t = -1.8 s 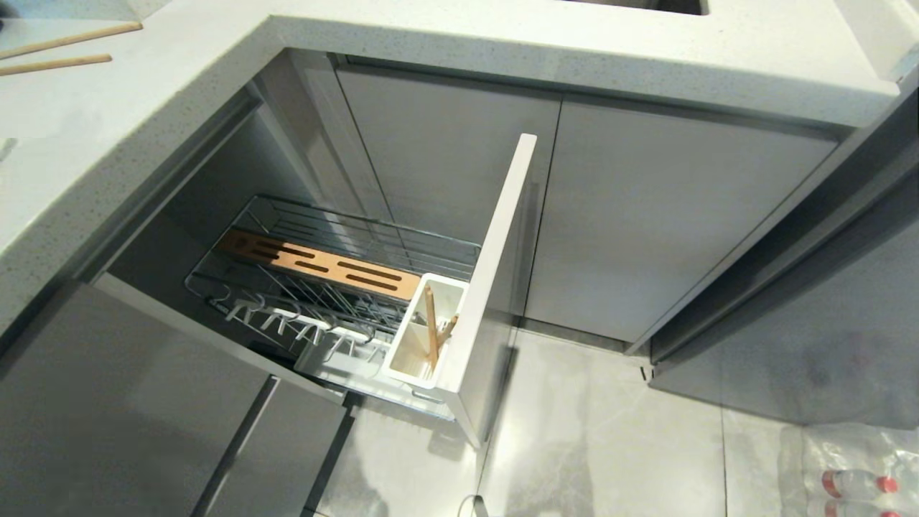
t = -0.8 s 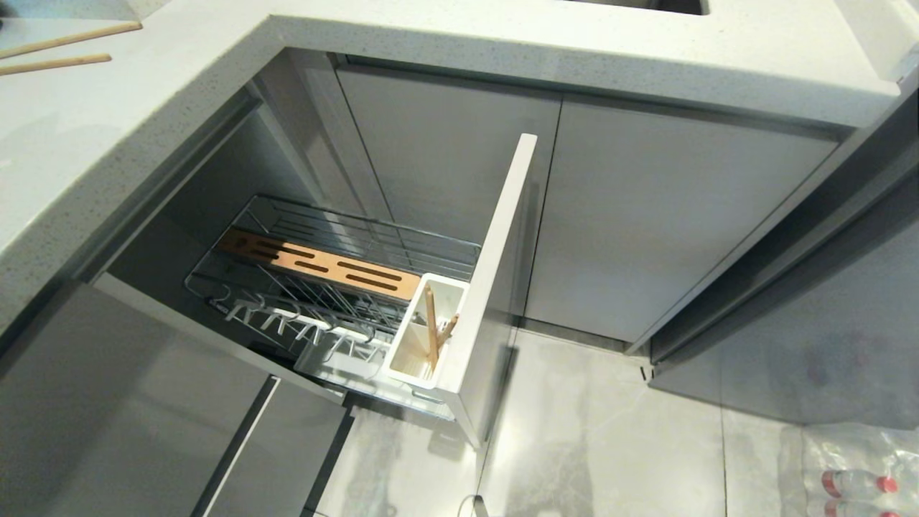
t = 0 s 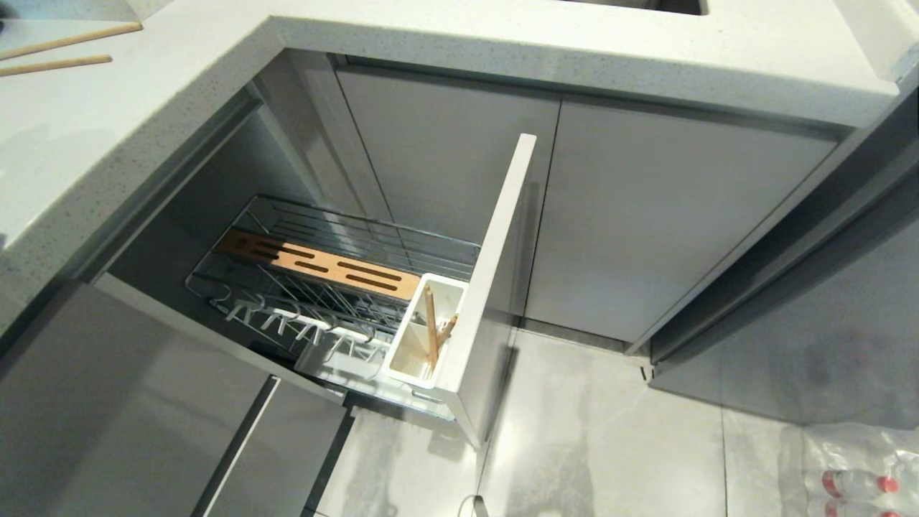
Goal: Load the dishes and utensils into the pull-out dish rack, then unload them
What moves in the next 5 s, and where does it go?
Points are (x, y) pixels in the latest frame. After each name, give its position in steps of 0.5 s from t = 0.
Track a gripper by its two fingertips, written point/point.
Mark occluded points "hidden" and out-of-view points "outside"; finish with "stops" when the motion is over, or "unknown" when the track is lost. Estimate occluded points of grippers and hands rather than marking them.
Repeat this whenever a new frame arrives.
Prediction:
pull-out dish rack drawer with gray front: (391, 299) (391, 299) (391, 299) (391, 299) (391, 299) (391, 299) (391, 299) (391, 299) (391, 299) (372, 293) (343, 284)
robot's left gripper: outside outside outside outside outside outside (360, 100)/(361, 99) (528, 226)/(530, 225) (528, 281)/(530, 280) (494, 261)/(496, 261) (431, 235)/(433, 235)

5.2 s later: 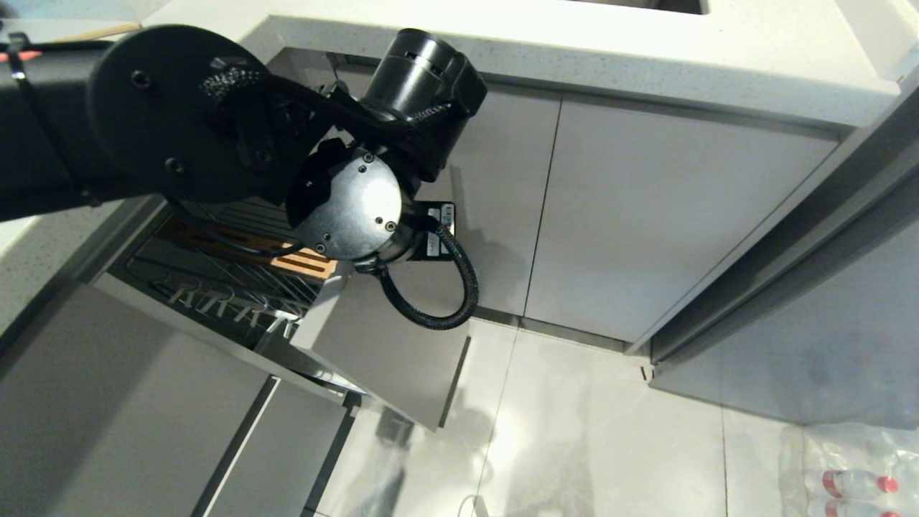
pull-out dish rack drawer with gray front: (329, 280) (299, 267) (266, 251) (257, 246) (256, 246) (256, 246) (256, 246) (256, 246) (256, 246) (265, 255) (285, 274)
robot's left gripper: (403, 232)/(405, 232) (327, 220)/(329, 220) (251, 205)/(252, 206) (274, 204)/(275, 205) (146, 121)/(148, 120) outside outside outside outside outside outside

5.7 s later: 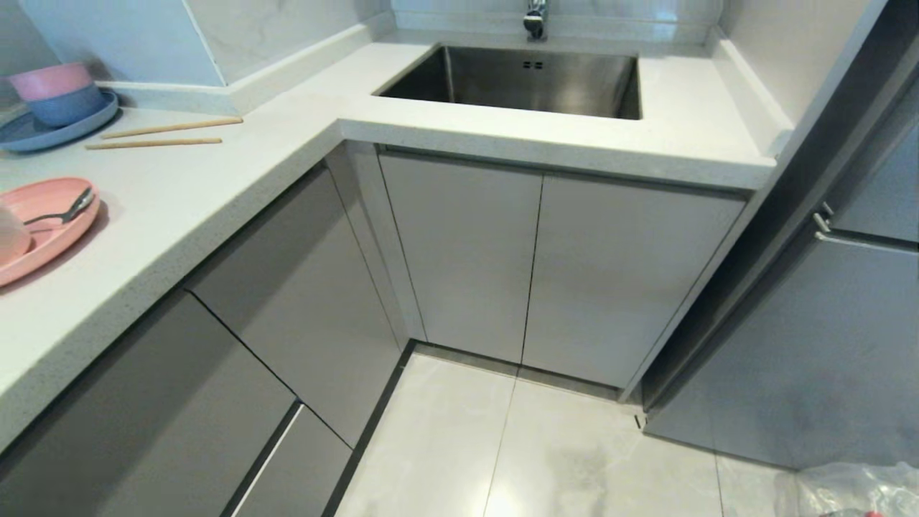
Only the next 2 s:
pull-out dish rack drawer with gray front: (312, 300) (325, 325) (339, 350) (348, 368) (350, 373)

